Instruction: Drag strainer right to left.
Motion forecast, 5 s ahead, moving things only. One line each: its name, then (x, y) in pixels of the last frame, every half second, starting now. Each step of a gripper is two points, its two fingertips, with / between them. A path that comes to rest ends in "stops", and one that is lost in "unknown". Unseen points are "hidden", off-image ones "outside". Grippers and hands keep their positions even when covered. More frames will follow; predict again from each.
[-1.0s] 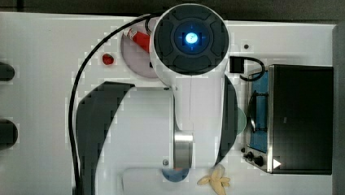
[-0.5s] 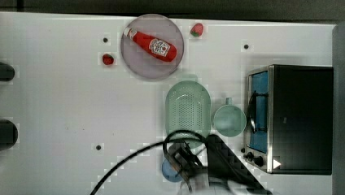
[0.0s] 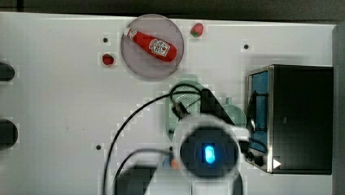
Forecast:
green oval strainer: (188, 114) (188, 114) (188, 114) (186, 115) (173, 118) (160, 119) (142, 122) (121, 122) (102, 117) (84, 114) (68, 119)
gripper: (201, 142)/(182, 114) (189, 140)/(182, 117) (183, 129)/(180, 106) (171, 127)/(170, 105) (162, 134)/(160, 113) (146, 133)/(146, 112) (123, 133)/(123, 111) (100, 131)/(101, 109) (79, 127)/(80, 105) (66, 123)/(68, 101) (56, 131)/(57, 109)

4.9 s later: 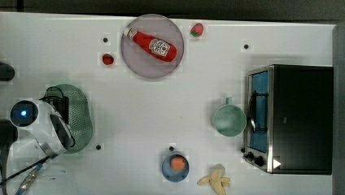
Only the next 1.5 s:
gripper: (57, 130)/(58, 108) (68, 137)/(68, 115) (80, 114)/(72, 87) (203, 104)/(185, 69)

